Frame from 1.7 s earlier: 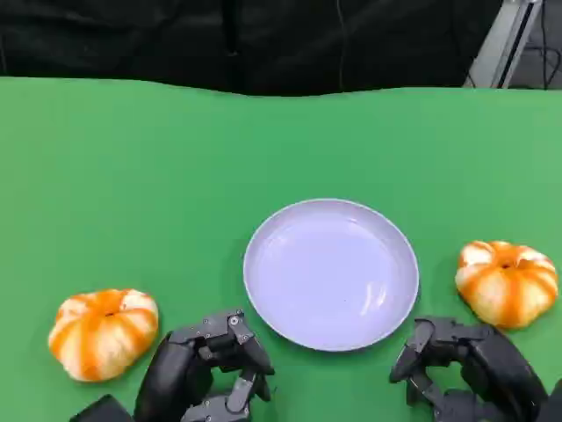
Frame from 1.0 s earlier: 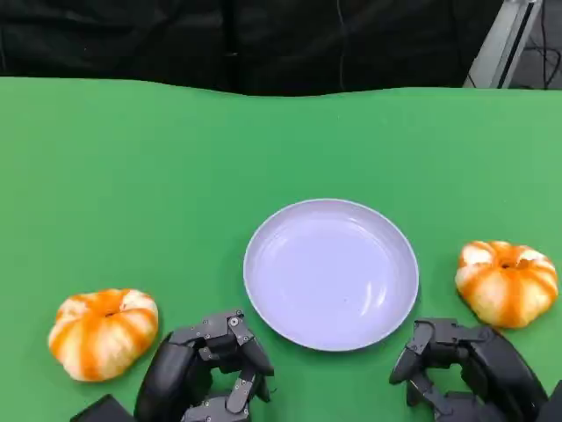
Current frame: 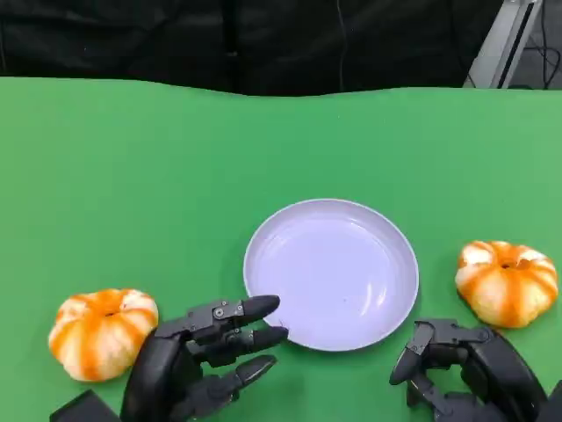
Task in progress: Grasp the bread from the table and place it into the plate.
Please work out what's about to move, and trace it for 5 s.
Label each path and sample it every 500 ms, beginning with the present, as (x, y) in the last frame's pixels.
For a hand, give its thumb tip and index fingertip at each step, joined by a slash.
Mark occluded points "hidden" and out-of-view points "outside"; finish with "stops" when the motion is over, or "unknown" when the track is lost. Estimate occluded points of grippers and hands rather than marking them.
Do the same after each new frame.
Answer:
orange striped bread bun: (103, 334) (103, 334) (103, 334) (102, 334) (99, 333) (96, 332) (93, 330) (96, 322) (114, 302) (160, 272) (221, 245)
left robot hand: (276, 359)/(279, 301) (228, 359)/(226, 284) (181, 359)/(173, 267) (141, 359)/(130, 257) (131, 356)/(126, 273) (121, 353)/(123, 288) (115, 353)/(121, 295) (119, 354)/(121, 301) (135, 346)/(135, 293) (176, 323)/(180, 269) (232, 298)/(240, 243)
right robot hand: (409, 380)/(391, 382) (409, 380)/(390, 382) (408, 380)/(390, 382) (407, 380)/(389, 382) (407, 380)/(388, 382) (406, 380)/(387, 382) (405, 380)/(385, 383) (404, 380)/(385, 384) (402, 381)/(383, 384) (401, 381)/(381, 384) (398, 382)/(378, 386)

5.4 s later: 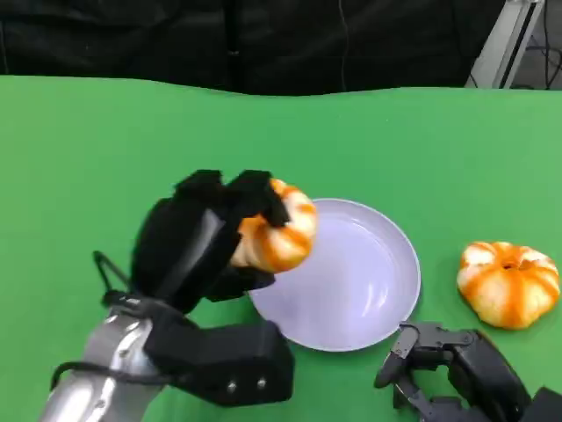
orange striped bread bun: (267, 226) (306, 240) (316, 261) (325, 283) (325, 292) stops
left robot hand: (274, 279)/(284, 222) (308, 287)/(323, 234) (313, 296)/(335, 235) (317, 305)/(345, 235) (330, 283)/(348, 206) (317, 260)/(336, 188) (288, 261)/(283, 211) (282, 296)/(259, 254) (271, 326)/(243, 285) (249, 346)/(251, 313) (240, 356)/(256, 336)
right robot hand: (395, 382)/(375, 386) (389, 385)/(368, 388) (388, 386)/(367, 390) (387, 387)/(366, 391) (386, 387)/(365, 390) (385, 387)/(364, 389) (386, 389)/(365, 392) (387, 389)/(367, 392) stops

